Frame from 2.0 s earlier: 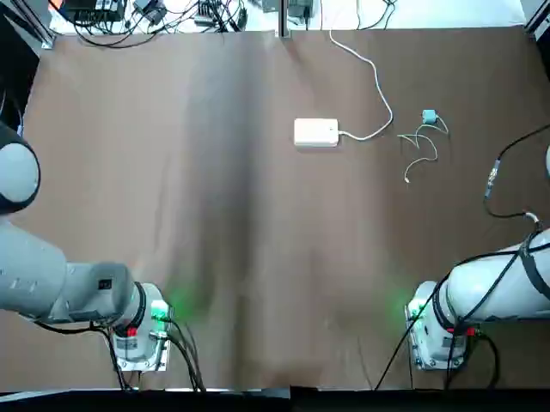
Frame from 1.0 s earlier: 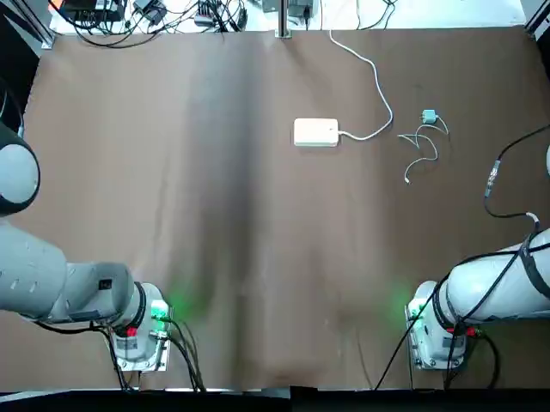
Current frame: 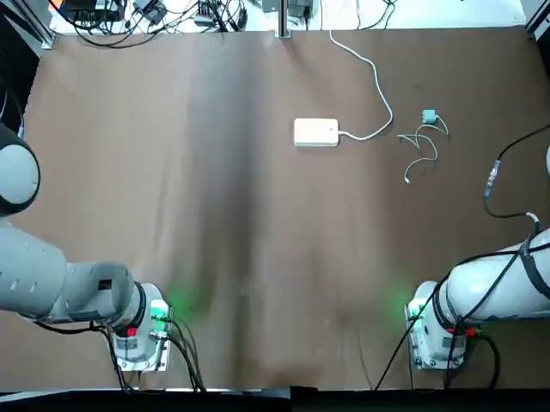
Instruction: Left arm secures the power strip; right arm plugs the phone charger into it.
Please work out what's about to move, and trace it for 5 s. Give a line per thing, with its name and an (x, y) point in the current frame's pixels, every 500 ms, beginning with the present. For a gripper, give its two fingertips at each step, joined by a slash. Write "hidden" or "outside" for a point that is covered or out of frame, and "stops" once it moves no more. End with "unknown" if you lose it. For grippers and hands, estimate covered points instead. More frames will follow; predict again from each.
left gripper: outside outside outside (139, 42)/(142, 38) (164, 60)/(167, 56) (189, 77)/(191, 74) (207, 89)/(210, 86) (226, 102)/(229, 98) (245, 111)/(247, 108) (264, 116)/(267, 114) (282, 122)/(284, 119)
right gripper: outside outside outside (489, 26)/(494, 31) (478, 49)/(485, 61) (468, 71)/(475, 90) (457, 78)/(463, 99) (446, 86)/(451, 108) (437, 93)/(442, 116) (432, 101)/(437, 124) (427, 108)/(433, 131)

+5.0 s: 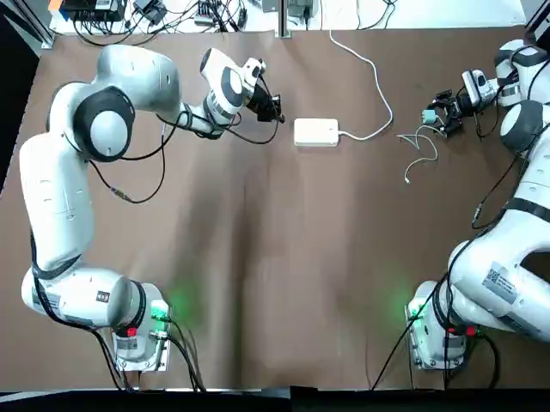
light blue phone charger with white cable: (429, 117) (429, 117) (429, 117) (429, 117) (429, 117) (429, 117) (429, 117) (429, 117) (429, 116) (436, 106) (453, 78)
left gripper: (282, 122)/(284, 119) (291, 128)/(294, 125) (296, 127)/(298, 123) (297, 129)/(300, 125) stops
right gripper: (427, 108)/(433, 131) (428, 106)/(432, 131) (429, 103)/(432, 127) (428, 100)/(431, 126) (426, 104)/(431, 128) (426, 107)/(431, 129) (426, 108)/(430, 125) (426, 108)/(430, 125) (427, 108)/(430, 123) (434, 99)/(437, 113) (451, 72)/(455, 84)

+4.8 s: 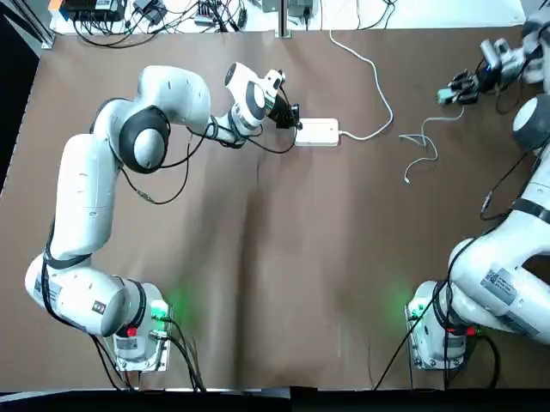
light blue phone charger with white cable: (445, 96) (464, 51) (443, 42) (422, 39) (400, 46) (374, 77) (352, 108) (334, 130) (330, 130) (326, 126) (323, 123)
right gripper: (443, 89)/(447, 103) (462, 46)/(467, 56) (441, 39)/(447, 45) (418, 37)/(426, 41) (395, 43)/(407, 48) (369, 73)/(382, 78) (345, 105)/(359, 109) (328, 128)/(342, 130) (323, 129)/(337, 130) (319, 126)/(332, 128) (317, 123)/(329, 125)

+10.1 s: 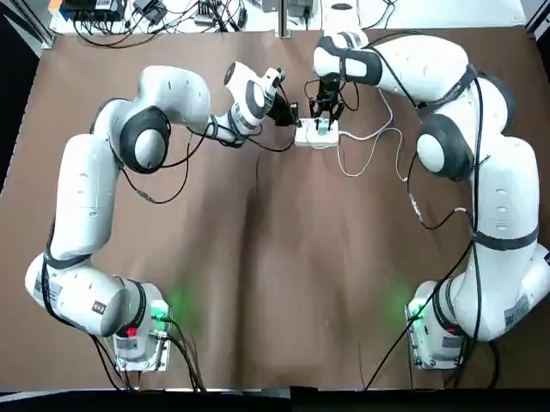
left gripper: (299, 127)/(302, 124) (299, 127)/(302, 124) (299, 127)/(302, 124) (299, 127)/(302, 124) (299, 127)/(302, 124) (299, 126)/(301, 124) (298, 126)/(301, 123) (300, 117)/(302, 114) (297, 102)/(300, 100) (276, 87)/(279, 83) (242, 85)/(252, 78)
right gripper: (316, 129)/(329, 130) (316, 129)/(329, 130) (316, 129)/(329, 130) (316, 130)/(329, 131) (315, 130)/(328, 131) (319, 114)/(336, 116) (324, 91)/(346, 95) (379, 45)/(403, 40) (440, 7)/(465, 0) outside outside

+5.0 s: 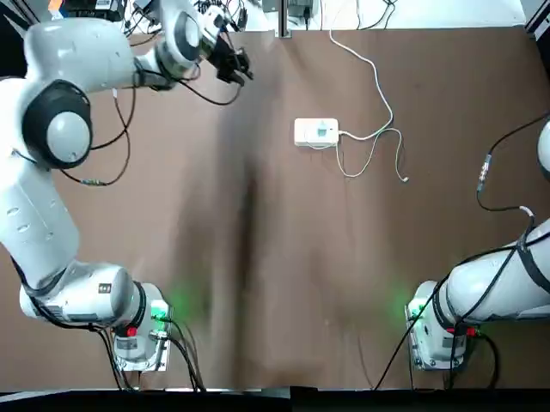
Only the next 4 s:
left gripper: (242, 85)/(252, 78) (208, 65)/(223, 60) (173, 46)/(194, 42) (136, 31)/(161, 27) (95, 27)/(119, 19) outside outside outside outside

